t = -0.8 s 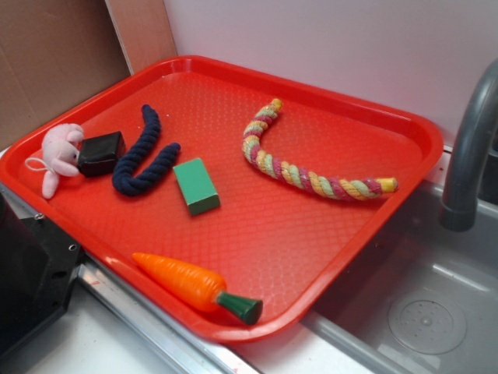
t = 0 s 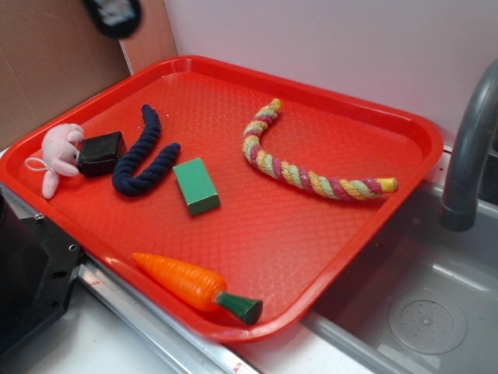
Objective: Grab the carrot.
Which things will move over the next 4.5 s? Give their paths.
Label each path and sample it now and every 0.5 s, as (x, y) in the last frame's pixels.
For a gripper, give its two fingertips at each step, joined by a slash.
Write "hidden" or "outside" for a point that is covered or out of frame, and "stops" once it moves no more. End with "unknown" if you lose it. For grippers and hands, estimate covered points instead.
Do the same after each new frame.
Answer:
orange toy carrot: (197, 286) (197, 286) (197, 286) (201, 283) (224, 270) (246, 257) (249, 255) (247, 256) (137, 159) (64, 50)
robot's right gripper: outside/(133, 28) (210, 117)/(182, 188) (200, 177)/(151, 244) (226, 225)/(180, 291) (223, 258)/(178, 314) (265, 270)/(224, 325) (242, 252)/(206, 303) (242, 262)/(221, 298) (157, 186)/(146, 220) (57, 65)/(70, 81)

